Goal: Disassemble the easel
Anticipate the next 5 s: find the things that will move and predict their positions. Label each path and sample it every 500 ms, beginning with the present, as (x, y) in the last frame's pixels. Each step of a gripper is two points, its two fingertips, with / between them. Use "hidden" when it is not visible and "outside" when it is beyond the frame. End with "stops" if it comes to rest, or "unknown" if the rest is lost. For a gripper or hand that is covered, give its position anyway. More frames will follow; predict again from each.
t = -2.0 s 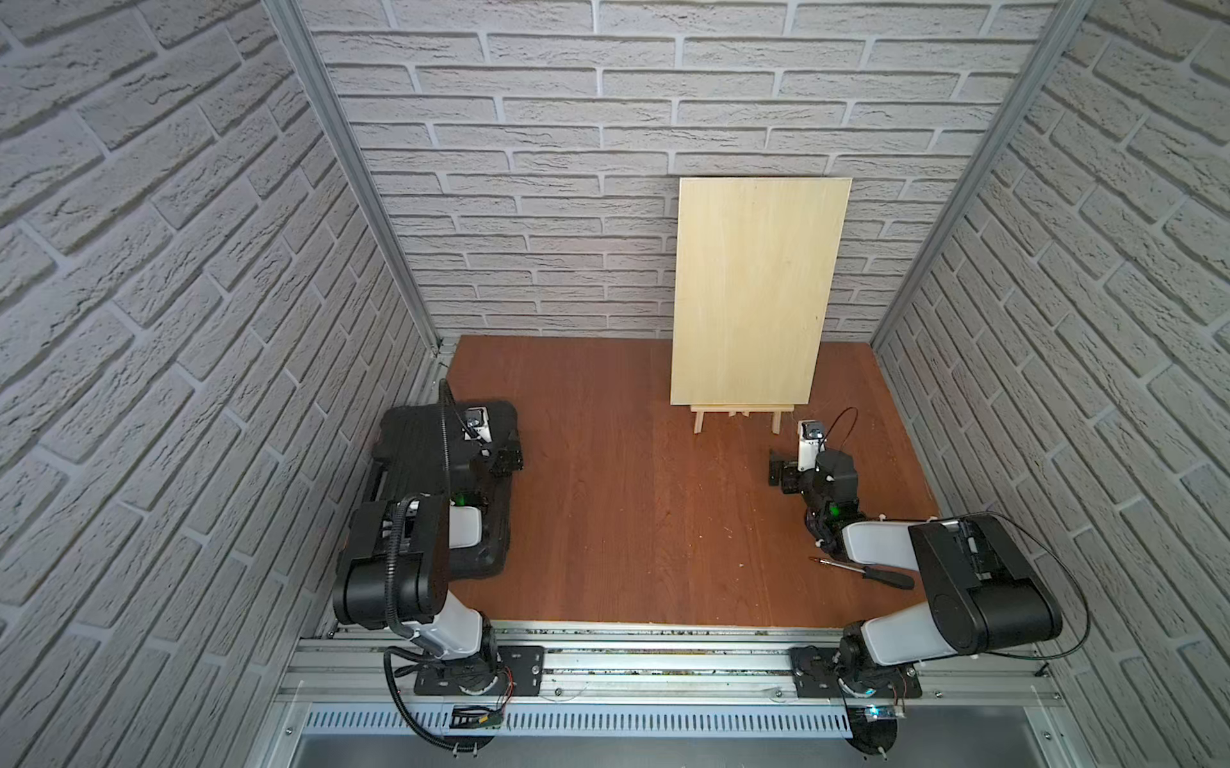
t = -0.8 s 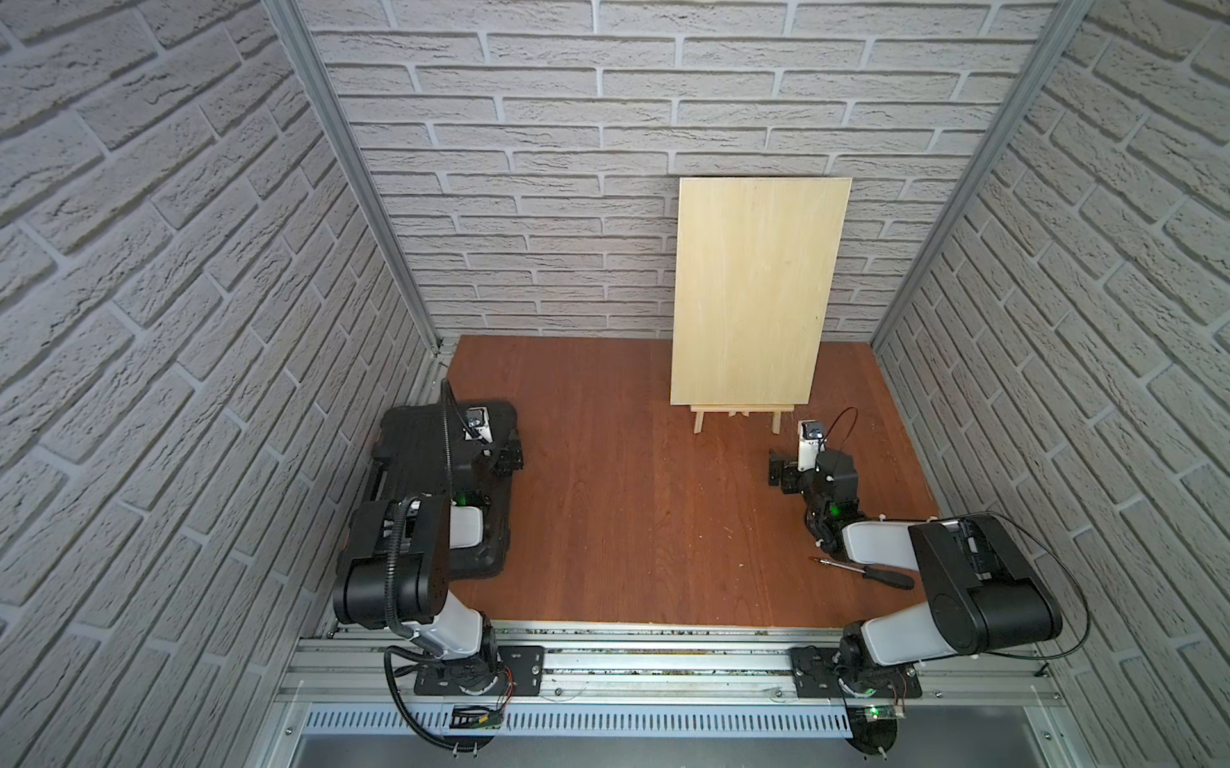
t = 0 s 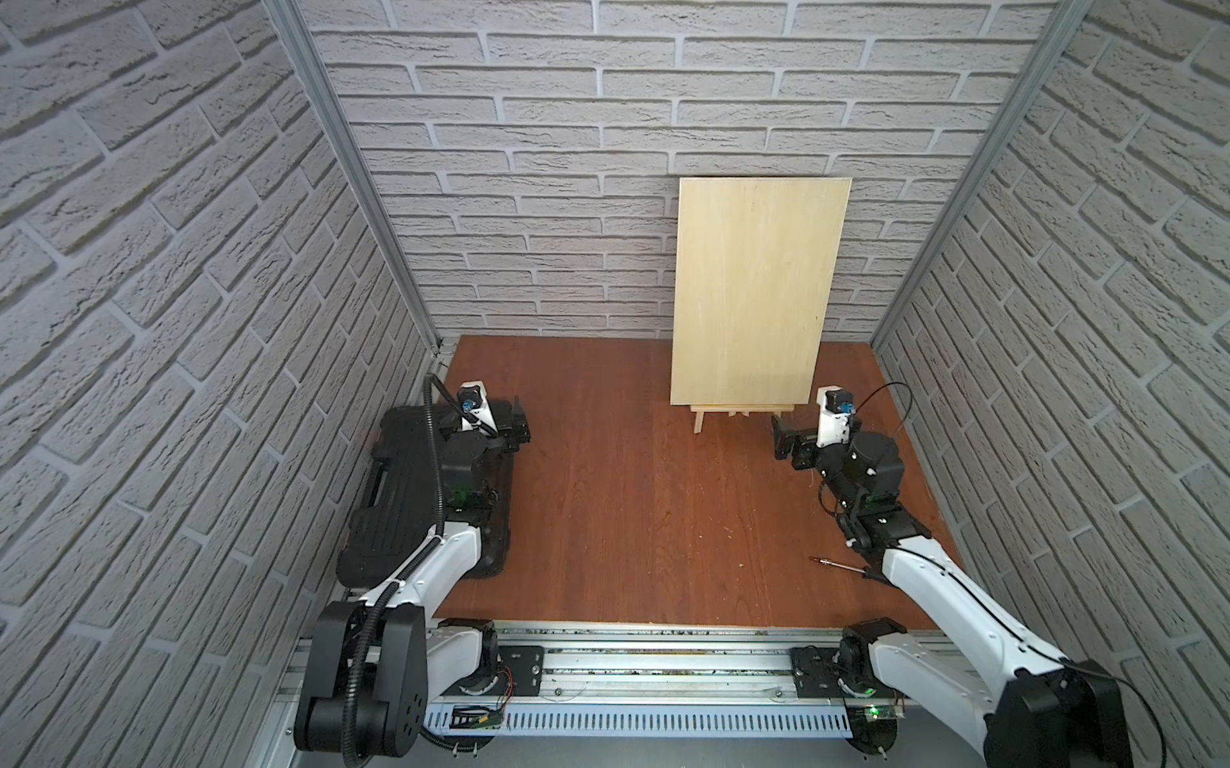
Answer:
light wooden board: (753, 292) (753, 292) (753, 292) (753, 292) (753, 292) (755, 292) (759, 296) (775, 300) (784, 301) (794, 300) (799, 287)
wooden tripod easel: (744, 359) (744, 359) (744, 359) (744, 359) (744, 359) (746, 359) (753, 361) (765, 363) stops
robot's left gripper: (463, 405)/(514, 399) (488, 391)/(524, 376) (580, 352)/(617, 352) (637, 320)/(664, 319) (678, 317)/(693, 317) (695, 311)/(703, 312) (715, 318)/(719, 320) (735, 331)/(737, 332) (743, 332)/(746, 334) (751, 329)/(754, 331) (753, 318)/(756, 320)
robot's right gripper: (773, 417)/(821, 410) (829, 433)/(874, 451) (751, 453)/(790, 464) (713, 469)/(746, 472) (709, 464)/(741, 466) stops

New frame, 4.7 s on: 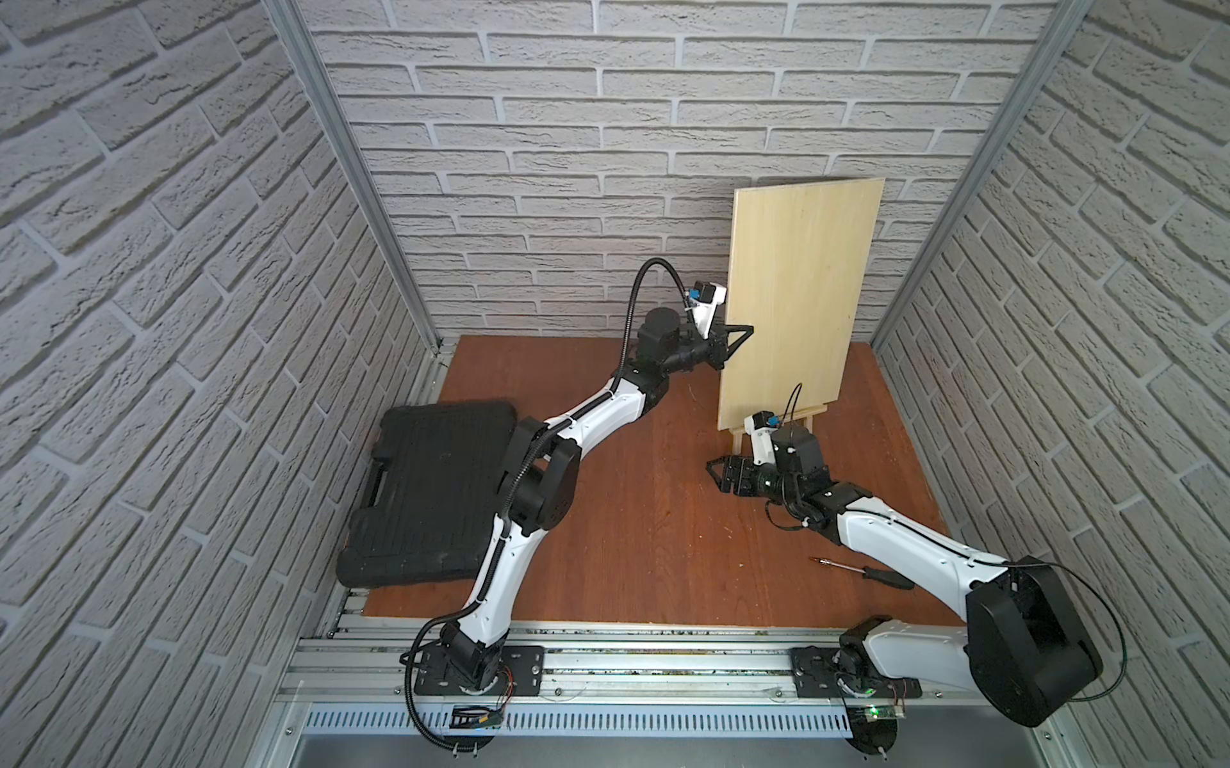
light wooden board: (796, 300) (802, 279) (808, 259) (768, 243) (633, 237) (531, 301) (572, 371) (607, 418) (632, 447) (640, 447) (640, 458)
robot's left gripper: (753, 327)/(756, 329) (754, 314)/(757, 315) (758, 286)/(761, 287) (737, 286)/(740, 287) (579, 251)/(582, 251) (497, 339)/(500, 336) (535, 370)/(537, 367) (564, 405)/(567, 402) (596, 423)/(598, 420) (604, 426)/(607, 424) (596, 441)/(601, 437)

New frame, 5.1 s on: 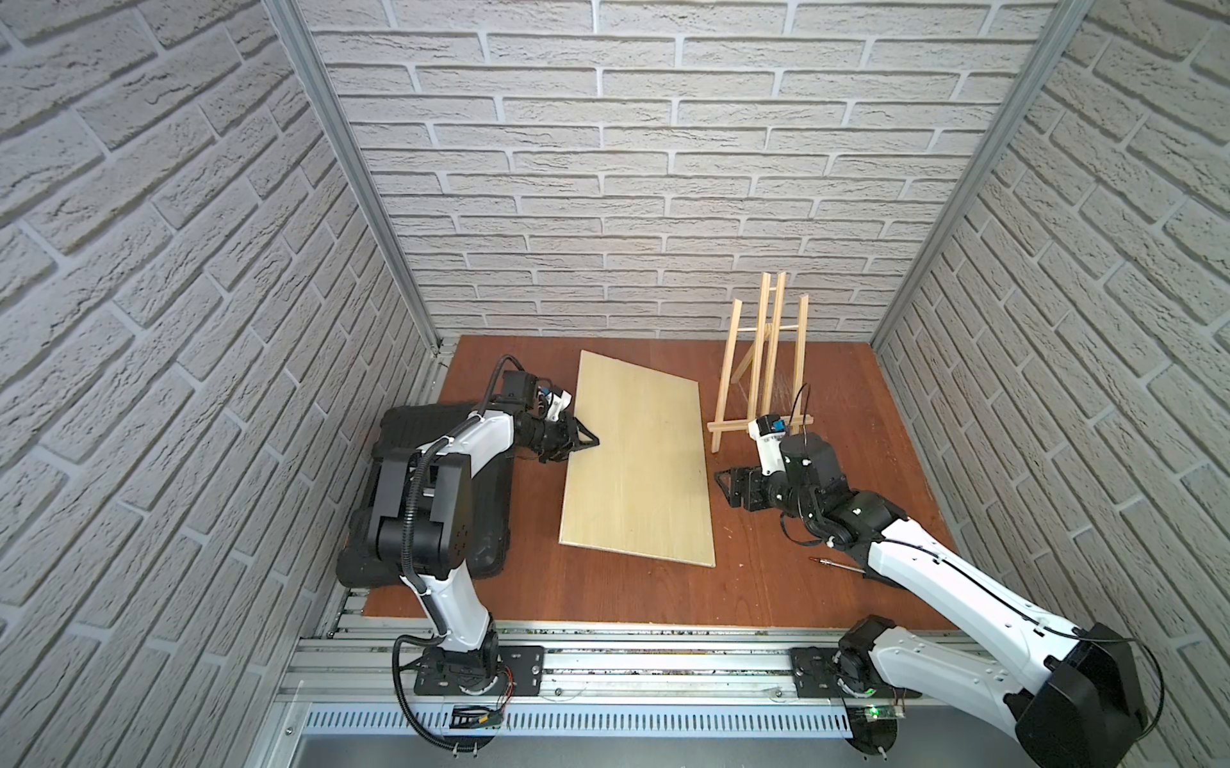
robot's left gripper: (590, 449)/(598, 443) (572, 466)/(585, 457) (551, 458)/(586, 441) (547, 428)/(589, 423) (553, 429)/(591, 416) (541, 426)/(574, 407) (526, 421)/(558, 401) (529, 424)/(561, 404) (536, 426)/(569, 407) stops
robot's right gripper: (716, 475)/(750, 470) (716, 474)/(749, 469) (717, 474)/(751, 469) (735, 467)/(765, 463) (745, 409)/(769, 411) (717, 367)/(741, 368) (717, 355)/(737, 356) (718, 361)/(732, 361) (714, 356)/(742, 357) (712, 355)/(732, 356) (726, 357)/(733, 357)

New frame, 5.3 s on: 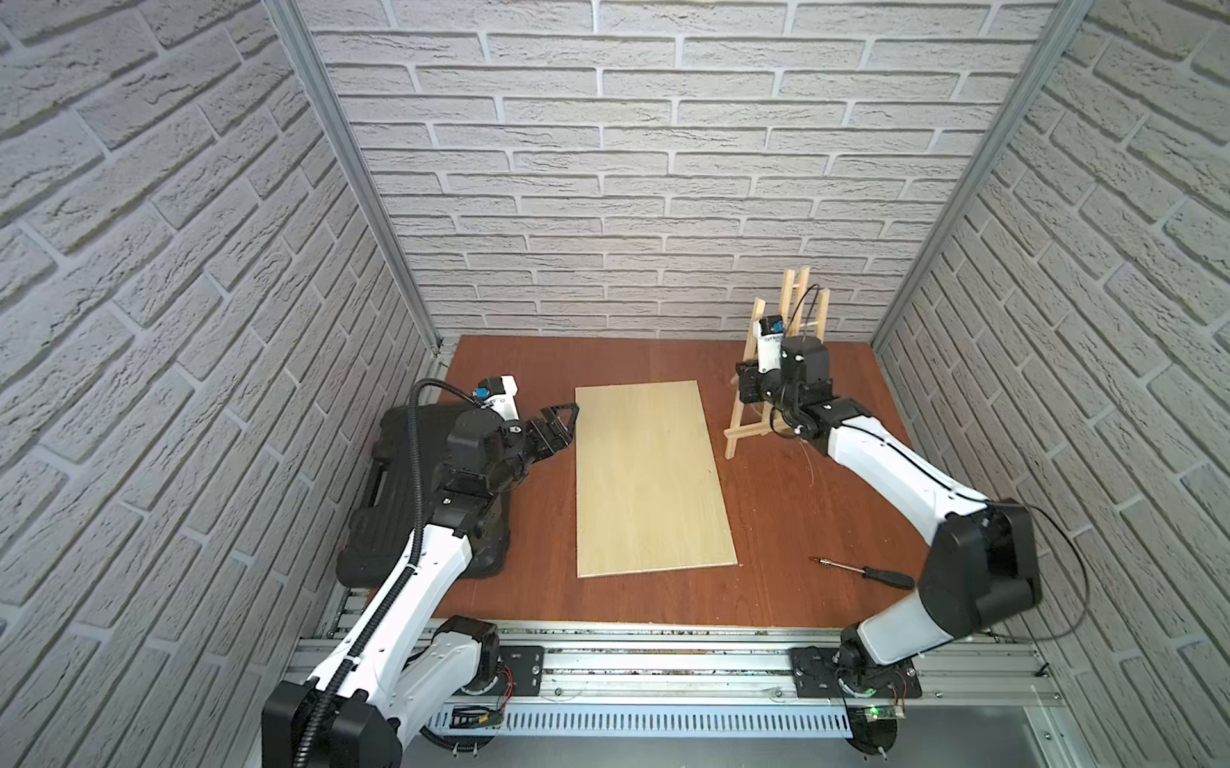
wooden tripod easel: (780, 365) (786, 391) (761, 451) (752, 456) (748, 444) (750, 444) (755, 445) (786, 444) (825, 439) (853, 432) (829, 419)
robot's left gripper: (546, 421)/(576, 408) (581, 401)/(604, 396) (635, 370)/(647, 368) (675, 408)/(680, 407) (713, 453)/(714, 452) (726, 474)/(727, 474) (739, 475)/(741, 475) (716, 456)/(721, 454) (625, 401)/(646, 396) (567, 408)/(602, 411) (565, 405)/(602, 410)
robot's right gripper: (738, 365)/(745, 364) (768, 386)/(774, 382) (742, 457)/(745, 453) (736, 460)/(738, 456) (735, 439)/(737, 437) (736, 430)/(738, 428) (741, 429)/(743, 428) (762, 431)/(764, 430) (792, 434)/(797, 434) (810, 425)/(818, 425) (781, 403)/(789, 403)

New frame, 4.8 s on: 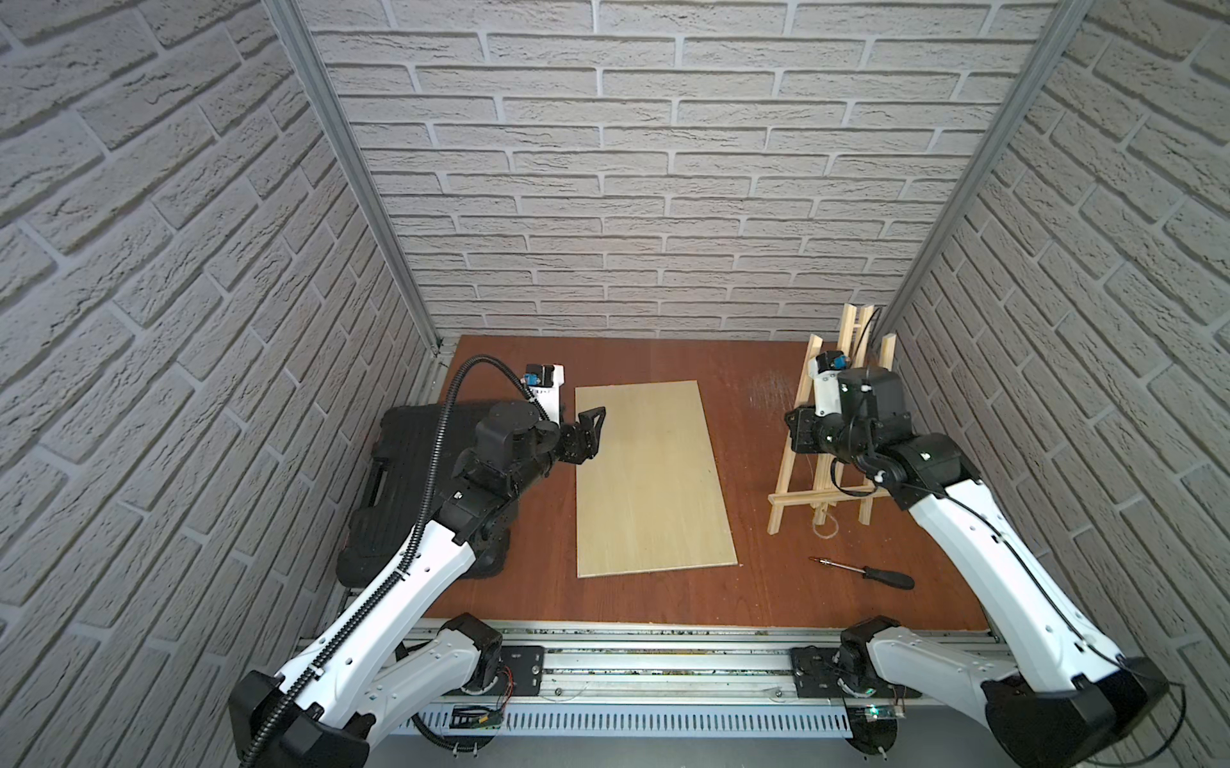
wooden tripod easel: (836, 426) (819, 407) (809, 416) (799, 425) (792, 433) stops
robot's left gripper: (566, 406)/(603, 411) (564, 405)/(601, 410) (566, 404)/(603, 409) (563, 401)/(600, 405) (566, 402)/(602, 404) (562, 401)/(604, 402) (555, 400)/(600, 400) (520, 406)/(571, 401) (479, 406)/(537, 400) (420, 415)/(471, 396) (422, 446)/(470, 429)
robot's right gripper: (789, 416)/(797, 416) (775, 396)/(782, 396) (757, 404)/(763, 404) (756, 411)/(762, 412) (753, 419)/(761, 420) (749, 420)/(765, 422) (787, 389)/(811, 394) (844, 430)/(894, 451) (862, 442)/(915, 469) (811, 446)/(863, 451) (773, 457)/(817, 452)

